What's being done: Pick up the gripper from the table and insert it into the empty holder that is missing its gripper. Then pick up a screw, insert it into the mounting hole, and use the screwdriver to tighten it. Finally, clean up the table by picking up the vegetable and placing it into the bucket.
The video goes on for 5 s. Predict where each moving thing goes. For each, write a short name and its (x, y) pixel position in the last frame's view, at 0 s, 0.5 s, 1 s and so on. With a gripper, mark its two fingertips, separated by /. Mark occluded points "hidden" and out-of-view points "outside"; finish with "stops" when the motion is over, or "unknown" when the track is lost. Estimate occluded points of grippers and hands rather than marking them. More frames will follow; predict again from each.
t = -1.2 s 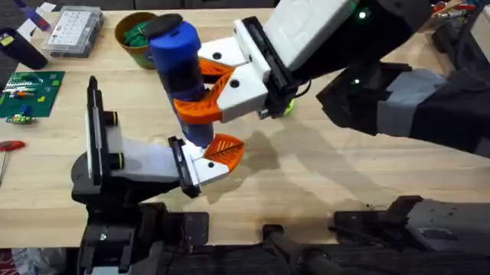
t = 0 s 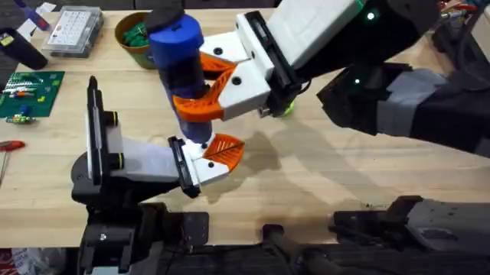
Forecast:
blue electric screwdriver: (183, 79) (183, 81) (183, 83) (183, 84) (184, 82) (187, 68) (190, 53) (253, 55) (316, 56) (336, 66) (328, 79)
robot's left gripper: (244, 146)/(244, 146) (244, 146)/(244, 146) (244, 146)/(244, 146) (244, 146)/(244, 146) (244, 146)/(244, 146) (244, 146)/(244, 146) (244, 146)/(244, 146) (244, 146)/(244, 146) (241, 141)/(241, 141) (235, 130)/(235, 130) (233, 128)/(233, 128)
robot's right gripper: (165, 95)/(165, 95) (167, 98)/(167, 98) (167, 99)/(167, 99) (167, 99)/(167, 99) (167, 100)/(167, 100) (163, 95)/(163, 95) (158, 29)/(158, 29) (259, 19)/(259, 19) (329, 47)/(329, 47) (323, 75)/(323, 75) (317, 81)/(318, 80)

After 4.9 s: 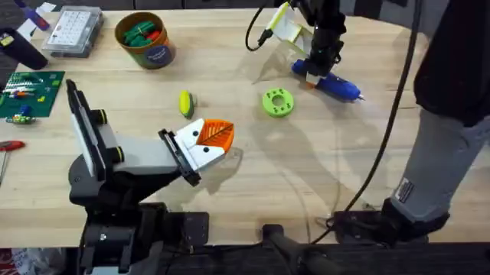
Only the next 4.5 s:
blue electric screwdriver: (328, 79) (328, 79) (328, 79) (328, 79) (328, 79) (328, 79) (328, 79) (326, 88) (323, 102) (321, 116)
robot's left gripper: (233, 128)/(233, 128) (217, 107)/(244, 139) (179, 96)/(219, 108) (157, 95)/(198, 94) (151, 93)/(189, 94) stops
robot's right gripper: (317, 80)/(317, 80) (315, 79)/(335, 53) (322, 62)/(361, 31) (325, 68)/(370, 44) (330, 65)/(377, 41) stops

